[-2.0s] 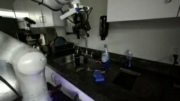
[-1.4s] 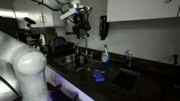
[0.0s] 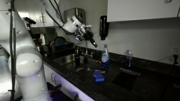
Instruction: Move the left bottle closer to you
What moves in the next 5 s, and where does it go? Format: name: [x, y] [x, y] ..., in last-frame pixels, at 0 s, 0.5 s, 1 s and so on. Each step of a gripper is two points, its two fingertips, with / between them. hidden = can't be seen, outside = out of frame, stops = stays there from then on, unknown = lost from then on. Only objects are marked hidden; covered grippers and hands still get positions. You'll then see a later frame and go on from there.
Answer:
blue dish soap bottle: [105, 57] [105, 57] [105, 57] [105, 57] [105, 57] [105, 57] [105, 57] [106, 57] [107, 57] [106, 56] [104, 54]
gripper: [97, 46]/[96, 47] [98, 46]/[98, 46] [98, 46]/[99, 45] [98, 47]/[100, 45] [99, 48]/[100, 46] [99, 49]/[100, 47] [103, 51]/[105, 49] [106, 52]/[107, 50] [107, 51]/[108, 50] [106, 51]/[107, 50] [104, 48]/[105, 47]

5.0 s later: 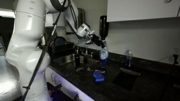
blue dish soap bottle: [104, 54] [98, 55] [97, 58] stops
gripper: [104, 48]/[105, 47] [97, 43]/[99, 43] [90, 42]/[92, 42] [85, 42]/[90, 42] [86, 44]/[90, 43] [89, 49]/[93, 48] [91, 46]/[94, 45] [88, 43]/[93, 43] [88, 48]/[92, 49] [91, 51]/[96, 51] [95, 50]/[99, 50]

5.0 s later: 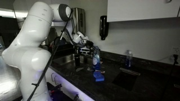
blue dish soap bottle: [96, 59] [96, 59] [94, 60] [93, 60] [93, 60] [93, 61] [93, 61] [93, 61] [93, 61] stops
gripper: [95, 50]/[99, 50] [94, 53]/[99, 54] [89, 57]/[95, 58] [89, 57]/[96, 58] [94, 55]/[100, 55] [95, 55]/[100, 55] [94, 53]/[100, 53] [93, 51]/[98, 50] [92, 49]/[97, 49] [92, 48]/[96, 48] [91, 48]/[96, 48]

